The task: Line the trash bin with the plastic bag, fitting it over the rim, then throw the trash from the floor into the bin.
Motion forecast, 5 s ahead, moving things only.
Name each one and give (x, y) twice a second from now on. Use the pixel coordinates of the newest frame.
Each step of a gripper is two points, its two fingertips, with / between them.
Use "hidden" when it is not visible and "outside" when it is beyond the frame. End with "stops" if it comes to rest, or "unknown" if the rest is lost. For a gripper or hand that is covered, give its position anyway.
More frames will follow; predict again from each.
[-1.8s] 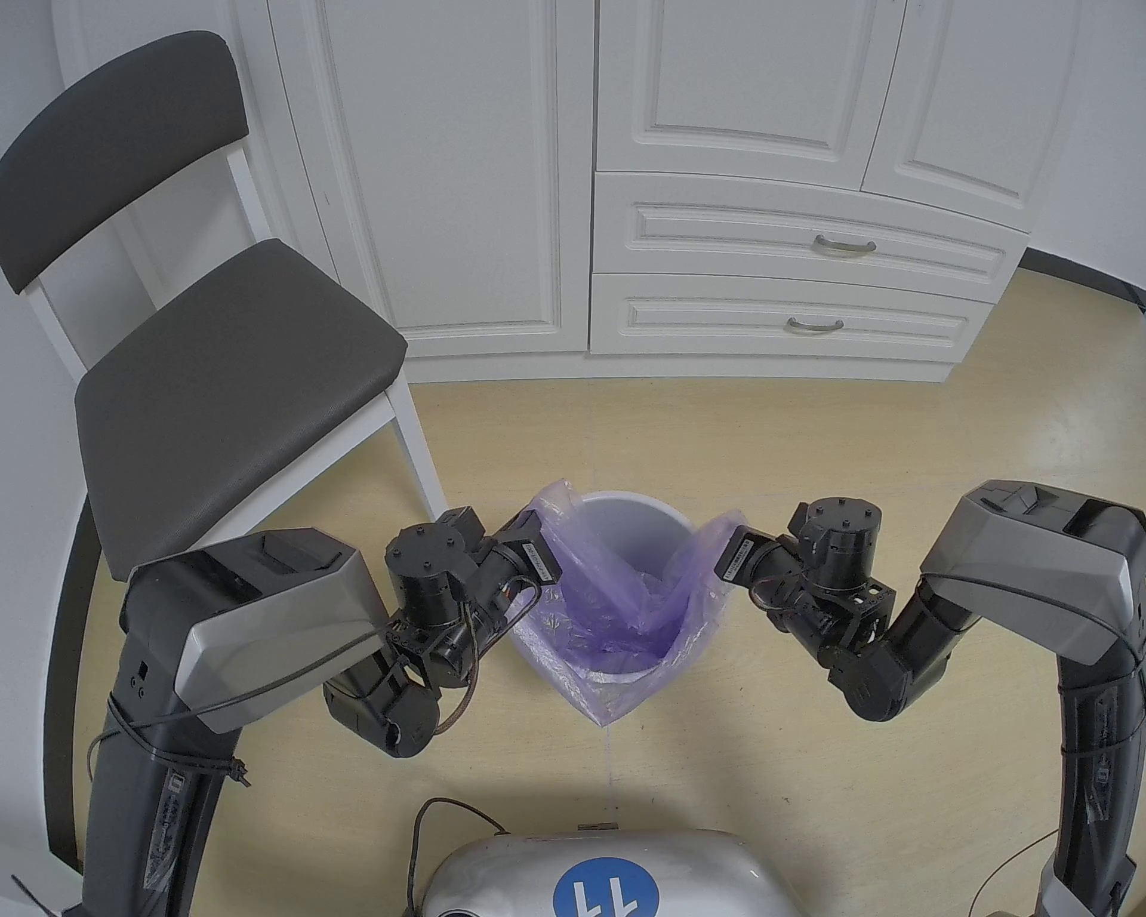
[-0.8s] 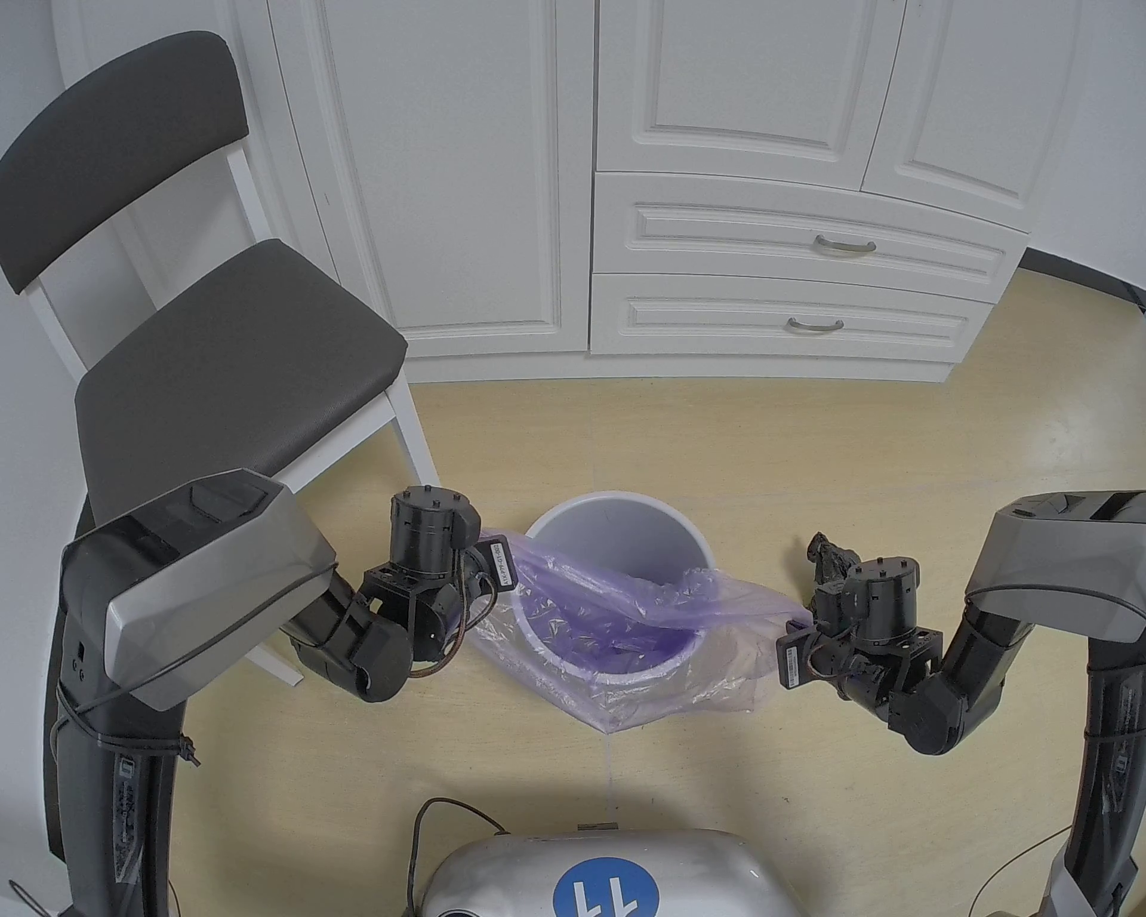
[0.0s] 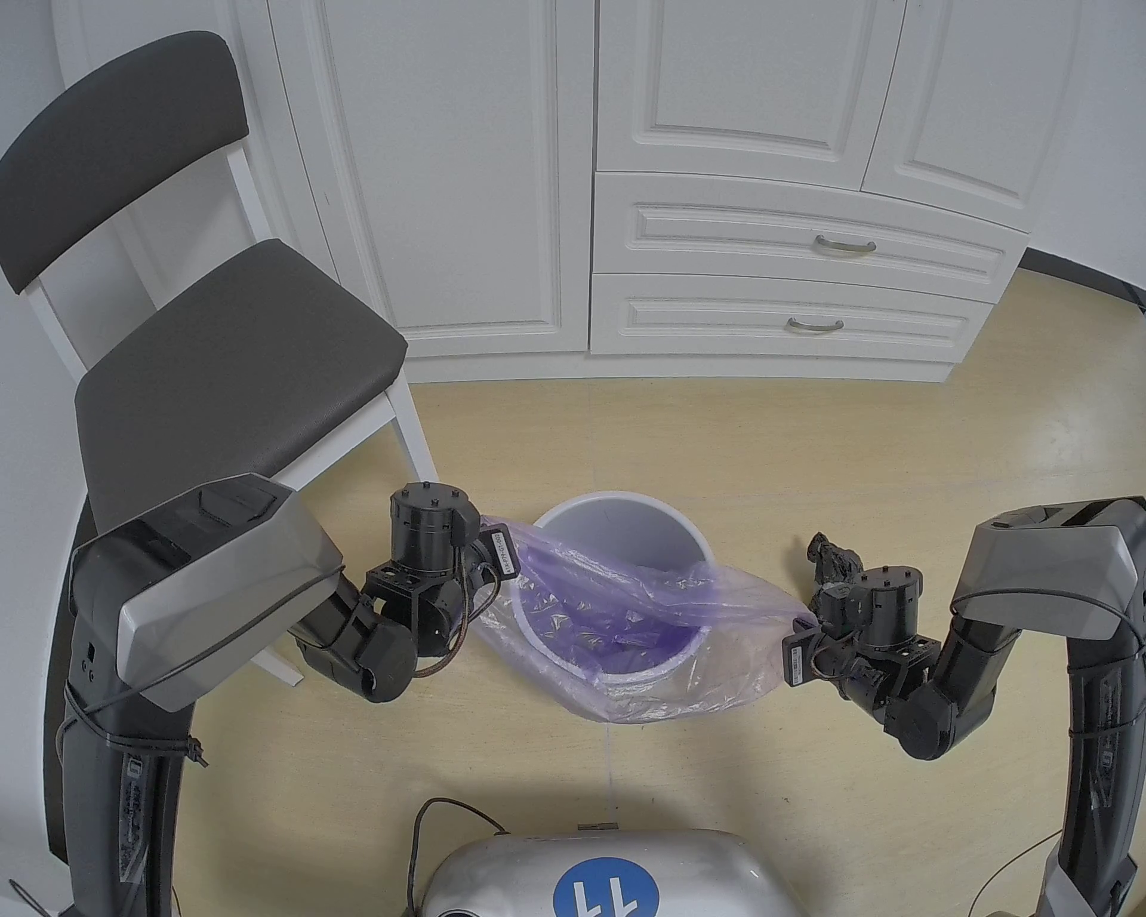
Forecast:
robot's left gripper: (480, 535)/(484, 534) (479, 535)/(483, 534) (481, 539)/(485, 538) (481, 538)/(485, 537) (481, 535)/(486, 534) (487, 533)/(492, 532) (445, 549)/(532, 547) (411, 554)/(506, 562) (362, 535)/(470, 547) (329, 499)/(446, 521) (309, 474)/(432, 501)
robot's right gripper: (798, 623)/(802, 622) (798, 622)/(802, 621) (778, 634)/(822, 621) (780, 624)/(846, 601) (789, 575)/(853, 558) (774, 539)/(844, 540) (757, 544)/(836, 546) (741, 566)/(825, 550) (794, 566)/(885, 513) (773, 583)/(855, 519) (739, 528)/(816, 470)

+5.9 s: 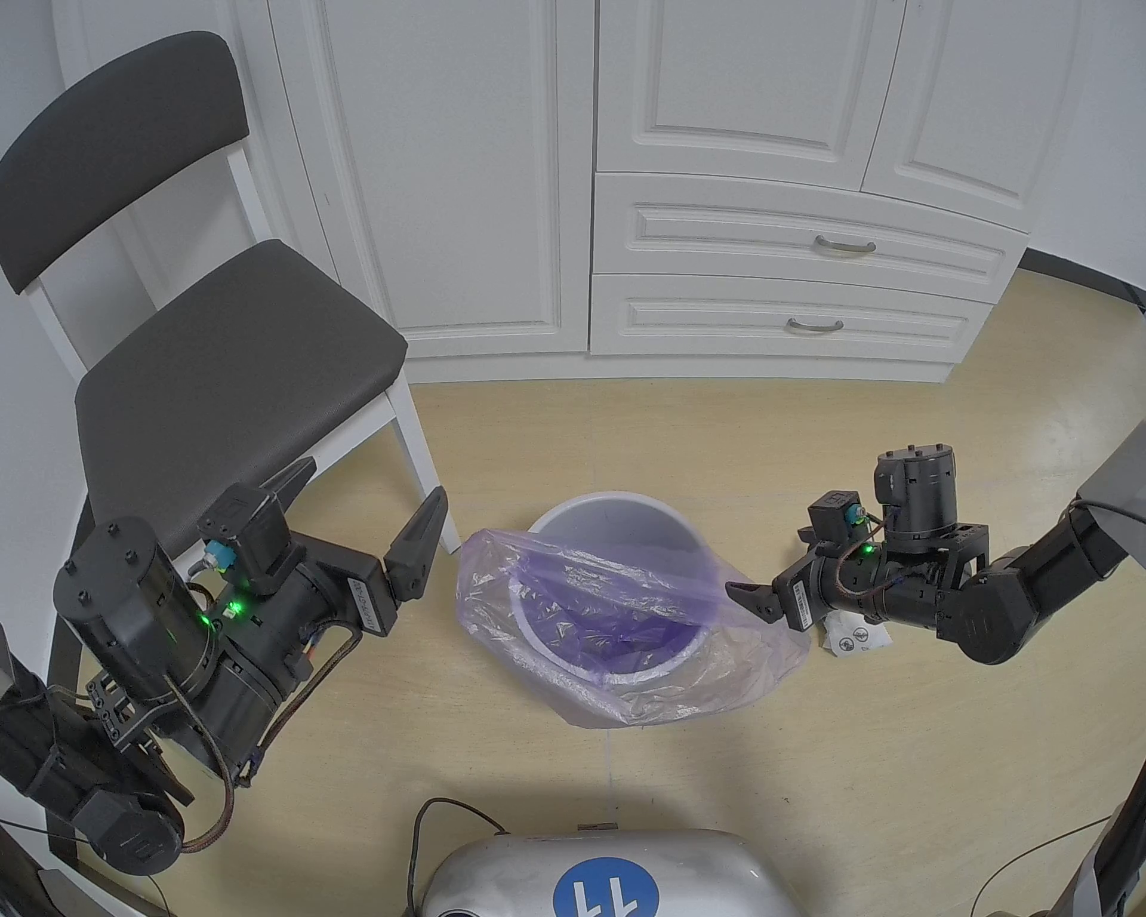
purple plastic bag: (628, 627) (628, 627) (628, 626) (627, 620) (625, 607) (628, 587) stops
robot's left gripper: (316, 471)/(440, 501) (321, 476)/(444, 506) (324, 478)/(447, 508) (326, 479)/(449, 509) (327, 478)/(449, 509) (333, 483)/(455, 514) (337, 487)/(459, 518) (339, 491)/(461, 523) (342, 499)/(463, 532) (339, 501)/(460, 537) (329, 481)/(455, 514)
robot's right gripper: (731, 588)/(800, 537) (699, 597)/(765, 557) (628, 603)/(697, 560) (604, 601)/(675, 569) (630, 576)/(640, 571) (640, 456)/(644, 456) (649, 450)/(653, 451) (610, 419)/(691, 429) (595, 476)/(679, 465) (631, 476)/(720, 449) (701, 486)/(793, 456)

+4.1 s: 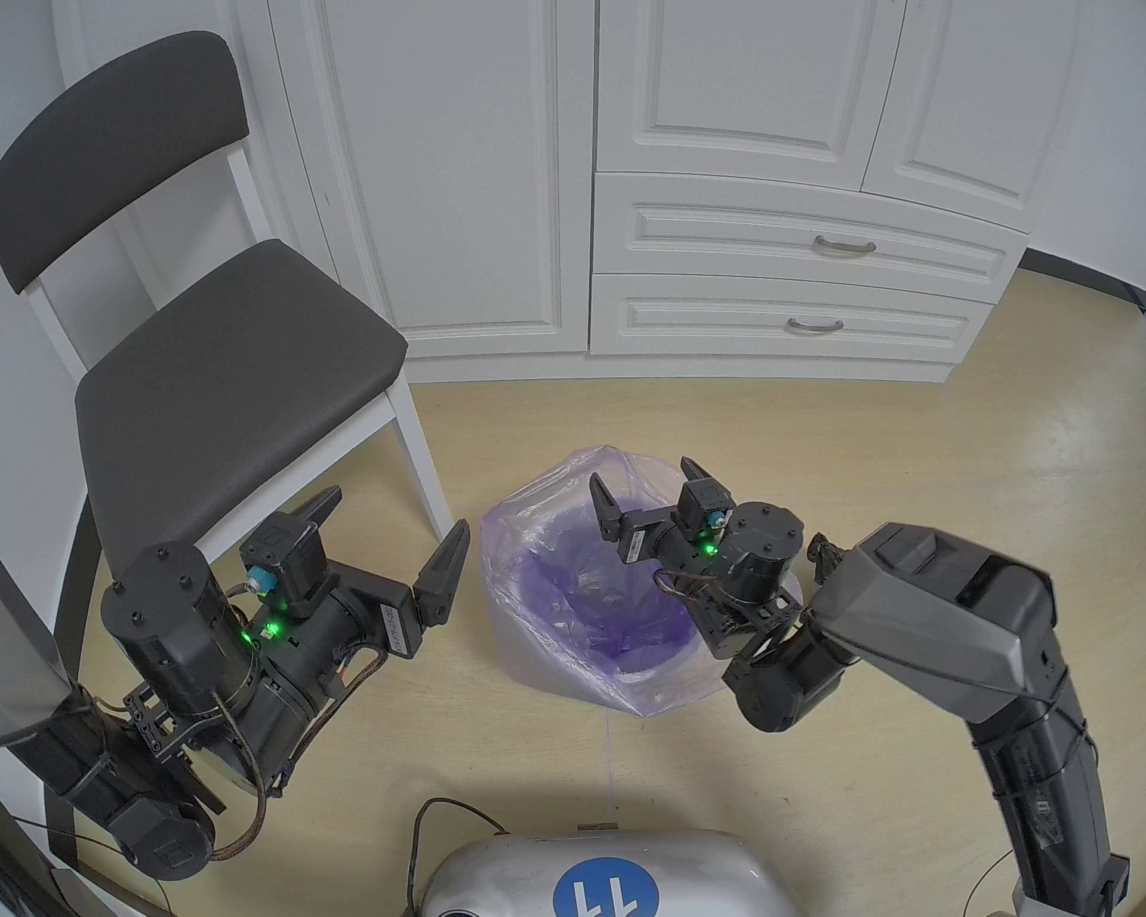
robot's left gripper: (341, 500)/(462, 534) (340, 500)/(461, 536) (317, 472)/(444, 500) (313, 479)/(441, 511) (322, 490)/(448, 524) (369, 488)/(489, 524) (442, 388)/(556, 396) (460, 464)/(561, 475) (480, 494)/(569, 502) (476, 497)/(560, 499) (471, 499)/(550, 496)
robot's right gripper: (597, 478)/(682, 463) (641, 485)/(731, 456) (716, 478)/(808, 449) (758, 468)/(853, 443) (793, 503)/(886, 483) (801, 509)/(891, 501) (787, 504)/(874, 505) (736, 515)/(818, 521) (719, 530)/(795, 540) (733, 538)/(804, 551) (730, 539)/(795, 560)

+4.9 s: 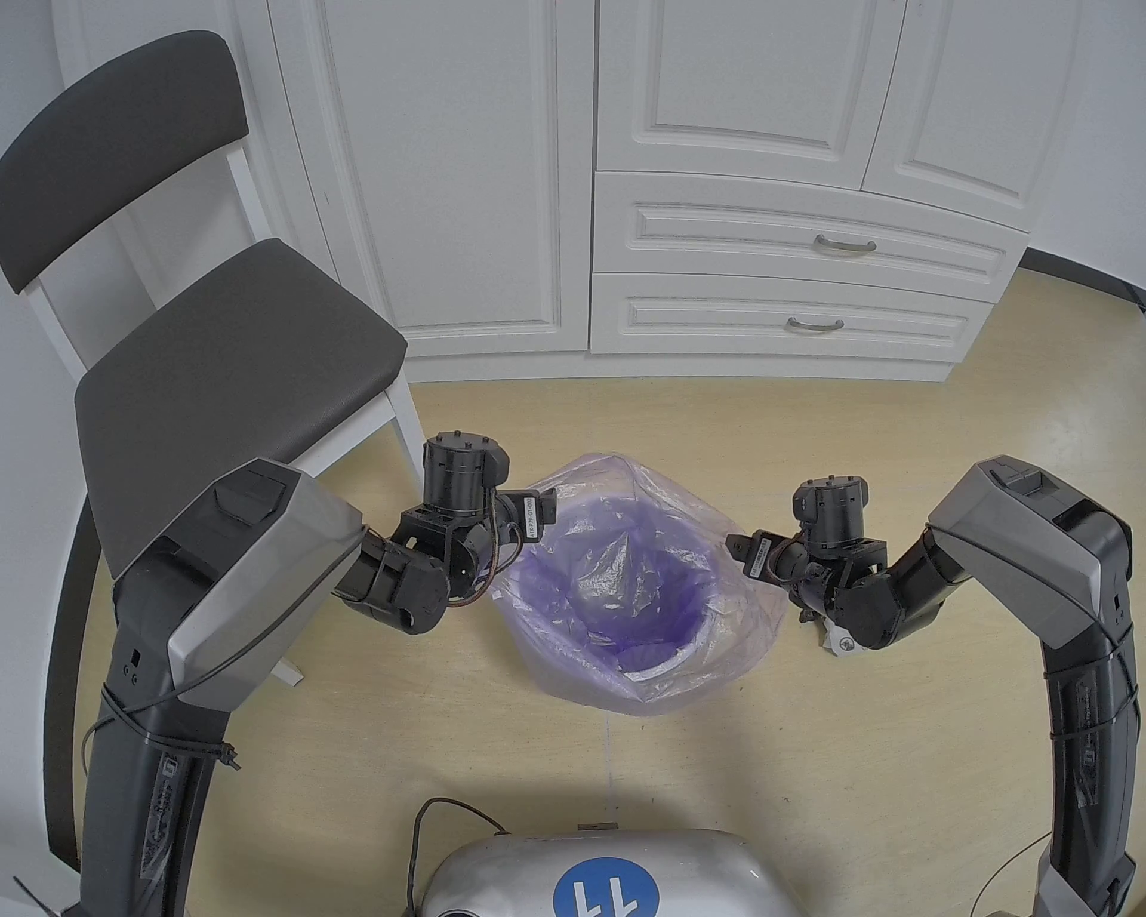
purple plastic bag: (632, 584) (632, 585) (631, 589) (628, 595) (623, 603) stops
robot's left gripper: (470, 498)/(550, 497) (469, 493)/(547, 486) (460, 494)/(537, 485) (455, 508)/(529, 500) (445, 539)/(518, 533) (435, 539)/(507, 533) (423, 515)/(500, 508) (427, 497)/(508, 491) (425, 488)/(507, 482) (425, 494)/(508, 489) (420, 535)/(501, 544)
robot's right gripper: (732, 541)/(798, 560) (726, 530)/(788, 557) (729, 534)/(788, 563) (728, 549)/(788, 576) (728, 575)/(790, 599) (728, 569)/(790, 593) (755, 555)/(821, 572) (728, 637)/(797, 638) (732, 640)/(800, 644) (722, 636)/(789, 647) (718, 677)/(790, 675)

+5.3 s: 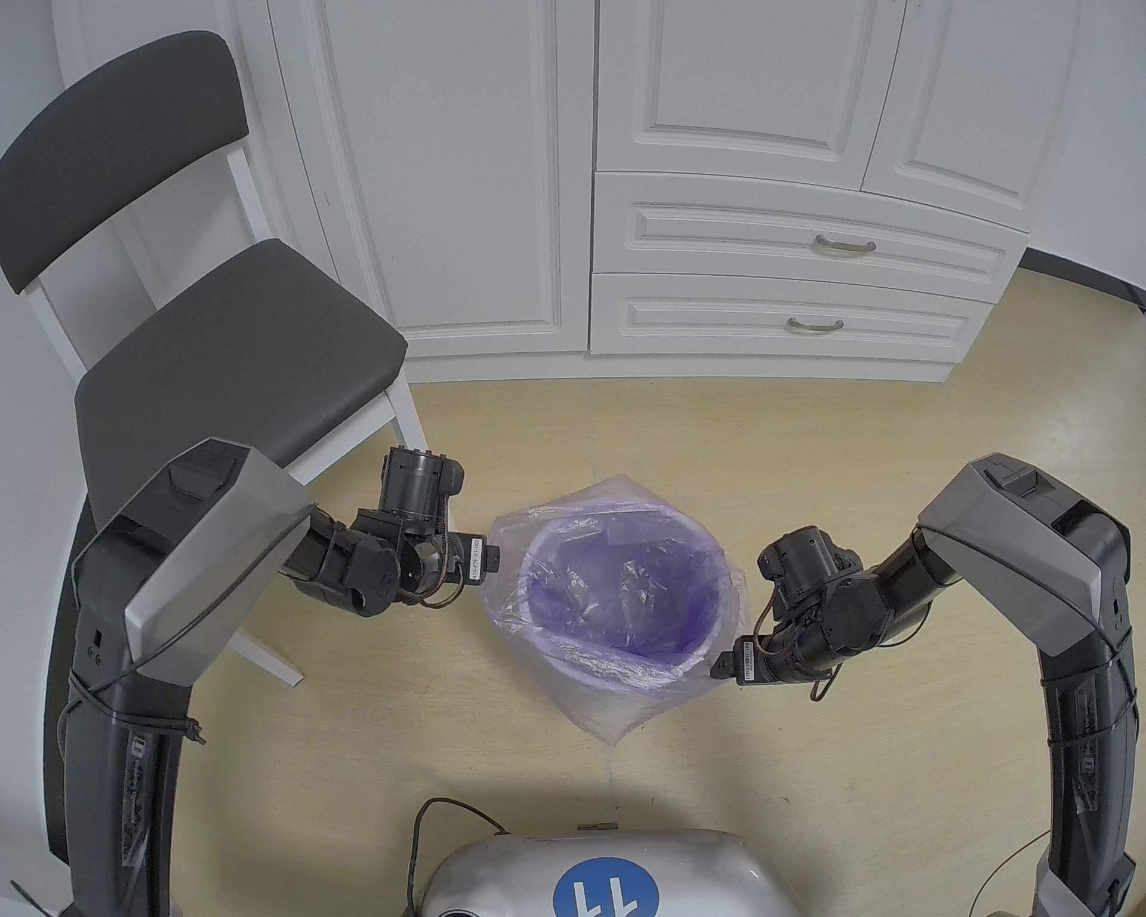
robot's left gripper: (415, 549)/(493, 557) (422, 591)/(494, 595) (411, 579)/(486, 582) (399, 553)/(480, 563) (416, 545)/(499, 556) (440, 562)/(523, 575) (489, 586)/(580, 607) (480, 600)/(567, 624) (439, 579)/(527, 606) (421, 563)/(508, 587) (466, 565)/(556, 586)
robot's right gripper: (717, 677)/(789, 674) (720, 678)/(792, 676) (719, 687)/(791, 683) (643, 728)/(721, 712) (594, 711)/(674, 706) (564, 734)/(648, 726) (576, 748)/(666, 723) (662, 731)/(746, 689) (699, 678)/(783, 644) (706, 670)/(790, 638) (710, 667)/(793, 636)

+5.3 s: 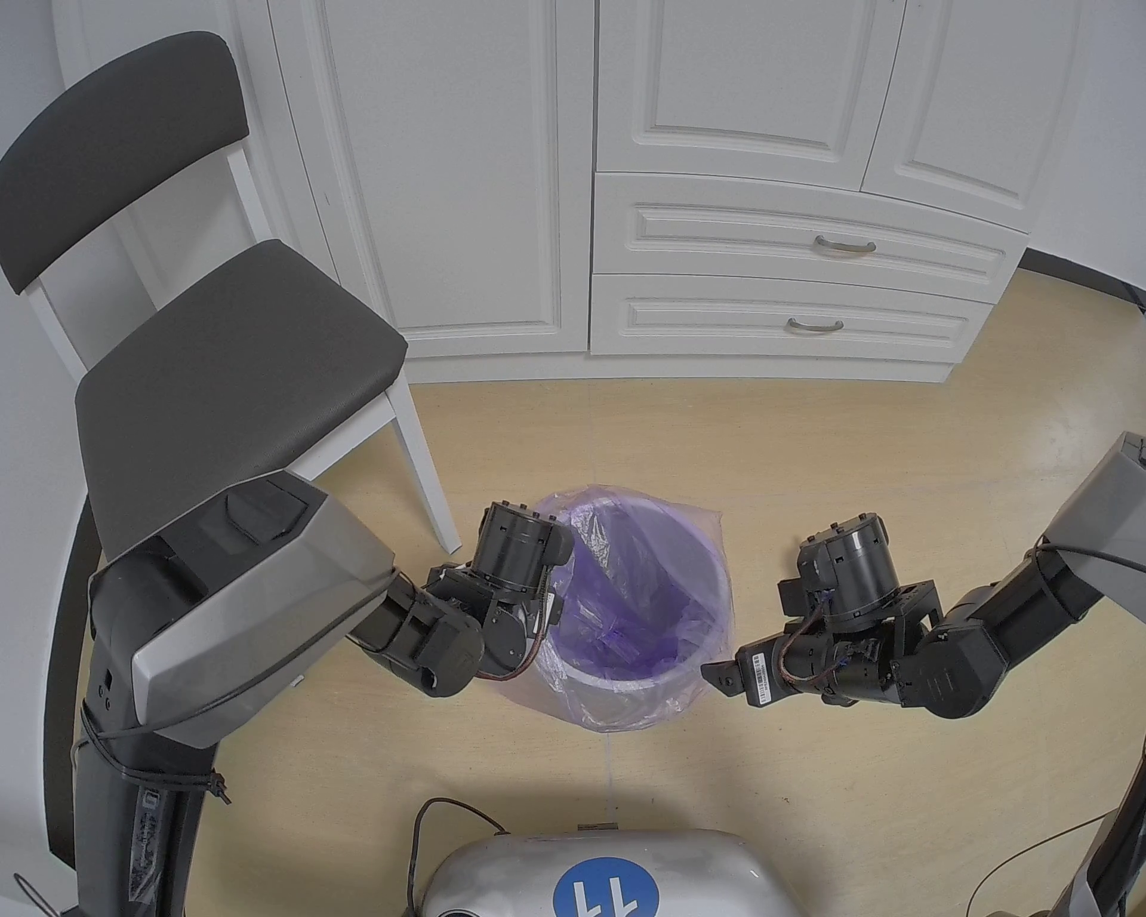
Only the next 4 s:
robot's left gripper: (452, 576)/(538, 596) (427, 569)/(512, 588) (408, 557)/(492, 574) (406, 568)/(486, 581) (421, 585)/(496, 587) (431, 597)/(504, 596) (431, 604)/(504, 603) stops
robot's right gripper: (708, 669)/(792, 638) (709, 670)/(792, 639) (711, 668)/(794, 638) (729, 646)/(811, 619) (741, 608)/(819, 593) (750, 575)/(823, 578) (707, 546)/(775, 568) (681, 559)/(752, 579) (657, 578)/(733, 591)

